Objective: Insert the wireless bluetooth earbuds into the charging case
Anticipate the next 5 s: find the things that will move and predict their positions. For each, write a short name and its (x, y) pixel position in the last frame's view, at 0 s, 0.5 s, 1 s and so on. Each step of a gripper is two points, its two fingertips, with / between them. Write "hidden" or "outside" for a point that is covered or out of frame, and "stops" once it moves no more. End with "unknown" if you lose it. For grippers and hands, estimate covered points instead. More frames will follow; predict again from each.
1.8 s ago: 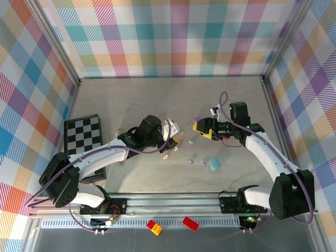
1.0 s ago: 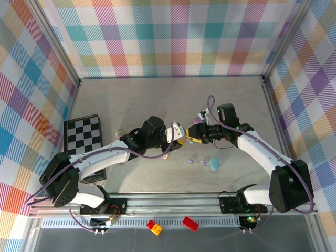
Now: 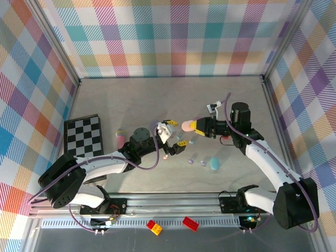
robot's left gripper: (178, 125)/(187, 140) (185, 118)/(190, 133) (191, 119)/(193, 131) (192, 121)/(193, 131) stops

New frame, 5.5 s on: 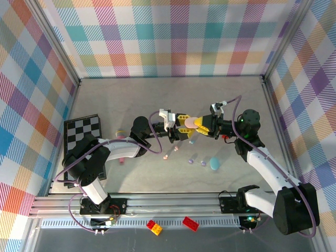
pink charging case: (192, 123) (192, 123) (190, 125) (188, 128) (187, 130) (186, 129) (184, 128) (181, 126) (170, 120) (160, 115) (160, 114)
robot's left gripper: (194, 121)/(194, 130) (193, 123)/(194, 129) (193, 123)/(194, 130) (189, 128)/(189, 134) (187, 130)/(188, 136) (187, 130)/(187, 136) (186, 129)/(187, 135) (184, 129)/(184, 135) (171, 122)/(172, 128) (161, 118)/(163, 123) (161, 117)/(163, 123)
robot's right gripper: (195, 123)/(194, 125) (195, 122)/(194, 125) (195, 119)/(196, 126) (197, 123)/(205, 118) (188, 135)/(196, 121) (188, 133)/(197, 119) (186, 123)/(197, 110) (187, 119)/(198, 107) (194, 121)/(206, 122) (180, 141)/(187, 145) (174, 141)/(180, 144)

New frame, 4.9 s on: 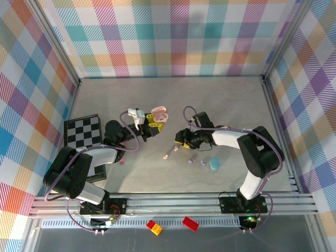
pink charging case: (160, 114) (159, 114) (159, 114) (159, 114) (159, 114) (159, 114) (160, 115) (166, 119) (172, 122) stops
robot's left gripper: (161, 118)/(163, 123) (160, 118)/(162, 123) (160, 118)/(162, 123) (160, 118)/(162, 123) (160, 117)/(162, 123) (160, 117)/(162, 122) (160, 117)/(162, 123) (167, 123)/(169, 128) (173, 126)/(175, 131) stops
robot's right gripper: (175, 141)/(181, 145) (172, 144)/(178, 147) (171, 146)/(176, 148) (171, 146)/(175, 148) (171, 148)/(175, 149) (174, 147)/(177, 148) (185, 134)/(188, 134) (187, 117)/(190, 115) (176, 122)/(179, 119) (176, 123)/(179, 121) (175, 125)/(179, 121)

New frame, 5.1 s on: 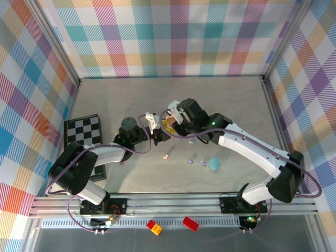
pink charging case: (173, 122) (171, 120) (167, 116) (160, 111) (157, 108) (155, 108) stops
pink earbud: hidden hidden (171, 117) (165, 112) (161, 109) stops
pink earbud: (165, 157) (165, 157) (165, 157) (165, 157) (165, 157) (168, 156) (175, 154) (181, 152) (190, 154) (198, 157) (200, 157)
robot's left gripper: (174, 125)/(175, 130) (173, 124)/(175, 129) (166, 118)/(168, 123) (162, 115)/(164, 120) (157, 112)/(160, 116) stops
robot's right gripper: (175, 125)/(179, 120) (186, 121)/(193, 117) (191, 131)/(199, 131) (181, 141)/(189, 142) (171, 155)/(177, 156) (164, 155)/(168, 155) (166, 155)/(167, 155) (180, 149)/(180, 149) (201, 155)/(201, 155) (200, 151)/(206, 153) (194, 154)/(203, 156)

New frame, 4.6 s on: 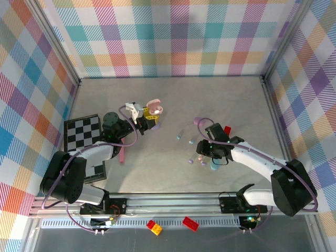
pink charging case: (154, 107) (154, 107) (154, 107) (154, 106) (153, 106) (152, 106) (152, 106) (151, 105) (150, 104) (146, 103) (141, 100)
pink earbud: (159, 108) (159, 108) (159, 108) (159, 107) (158, 107) (157, 107) (157, 107) (156, 106) (155, 105) (150, 103) (145, 101)
pink earbud: (200, 157) (200, 157) (195, 160) (192, 161) (190, 160) (190, 161) (190, 161) hidden hidden hidden hidden
purple earbud: (203, 163) (203, 163) (202, 164) (199, 165) stops
robot's left gripper: (155, 111)/(158, 115) (155, 110)/(158, 115) (155, 110)/(158, 114) (155, 110)/(158, 114) (153, 109)/(156, 113) (153, 109)/(156, 114) (153, 109)/(156, 114) (153, 109)/(156, 114) (150, 108)/(153, 112) (147, 107)/(150, 111) (141, 104)/(145, 108)
robot's right gripper: (199, 150)/(207, 152) (193, 154)/(202, 156) (188, 158)/(197, 160) (182, 160)/(191, 162) (186, 156)/(193, 156) (187, 157)/(192, 156) (186, 159)/(191, 158) (188, 161)/(192, 160) (192, 152)/(196, 150) (195, 151)/(199, 149) (193, 150)/(200, 146)

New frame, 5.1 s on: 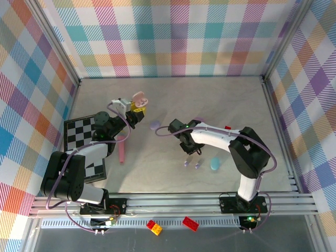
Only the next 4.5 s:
pink charging case: (140, 100) (139, 99) (139, 99) (144, 101) (163, 105) (176, 109) (180, 112) stops
pink earbud: (144, 100) (143, 100) (143, 100) (148, 102) (167, 106) hidden hidden hidden hidden hidden
robot's left gripper: (140, 104)/(144, 107) (139, 103)/(143, 106) (139, 103)/(143, 106) (142, 104)/(146, 108) (164, 108)/(167, 113) (177, 115)/(180, 120) (181, 116)/(183, 121) stops
robot's right gripper: (193, 149)/(198, 145) (195, 150)/(199, 147) (196, 151)/(199, 149) (193, 143)/(196, 141) (185, 122)/(188, 122) (180, 114)/(182, 114) (178, 115)/(180, 115) (177, 113)/(180, 113) (177, 113)/(180, 114) (178, 111)/(183, 111)

